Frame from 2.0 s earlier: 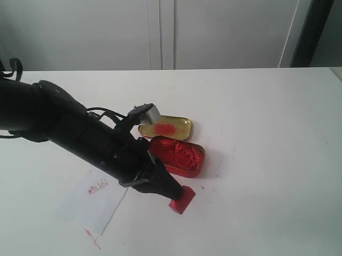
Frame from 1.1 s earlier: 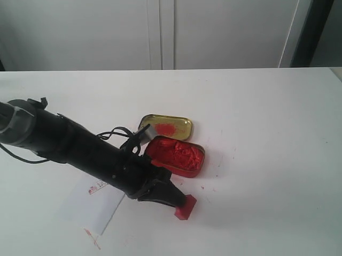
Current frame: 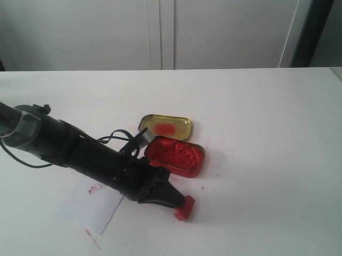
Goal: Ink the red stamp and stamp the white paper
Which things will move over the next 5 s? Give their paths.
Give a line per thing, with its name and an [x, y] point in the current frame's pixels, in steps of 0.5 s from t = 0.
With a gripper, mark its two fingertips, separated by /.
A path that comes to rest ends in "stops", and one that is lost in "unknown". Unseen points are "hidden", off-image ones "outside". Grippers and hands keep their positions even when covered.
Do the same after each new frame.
red stamp: [179, 205] [176, 205] [175, 205] stops
robot's left gripper: [176, 206]/[182, 204] [172, 207]/[184, 201] [166, 207]/[185, 199] [162, 209]/[182, 202] [162, 209]/[182, 202] [143, 201]/[165, 199] [144, 190]/[158, 190] [148, 187]/[150, 187] [127, 187]/[128, 187] [66, 172]/[68, 172] [24, 166]/[27, 166]

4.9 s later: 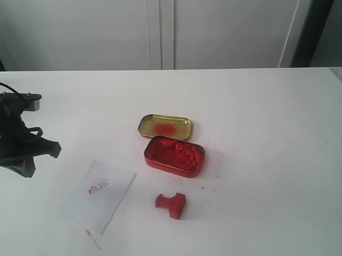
robot's left gripper: [30, 167]/[32, 167] [1, 166]/[4, 166] outside outside outside outside outside outside outside outside outside

